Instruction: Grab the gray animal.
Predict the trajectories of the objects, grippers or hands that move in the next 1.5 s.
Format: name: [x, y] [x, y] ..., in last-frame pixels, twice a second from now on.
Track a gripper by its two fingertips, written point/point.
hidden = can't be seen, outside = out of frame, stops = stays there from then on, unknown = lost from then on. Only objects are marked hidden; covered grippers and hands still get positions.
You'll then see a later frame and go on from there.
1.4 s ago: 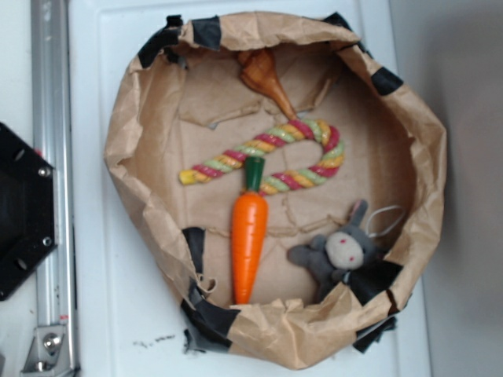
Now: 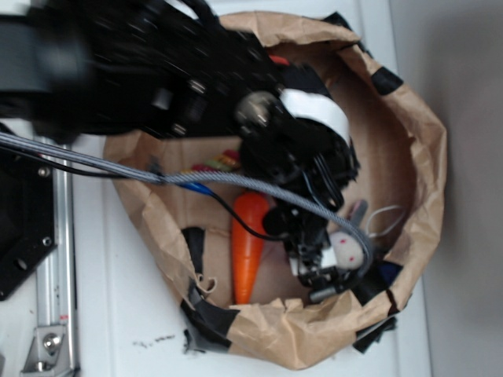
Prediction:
gray plush bunny: [338, 255] hidden hidden [338, 161]
black robot gripper: [303, 228]/[326, 181] [312, 260]/[338, 213] [317, 257]/[343, 207] [315, 203]/[336, 146]

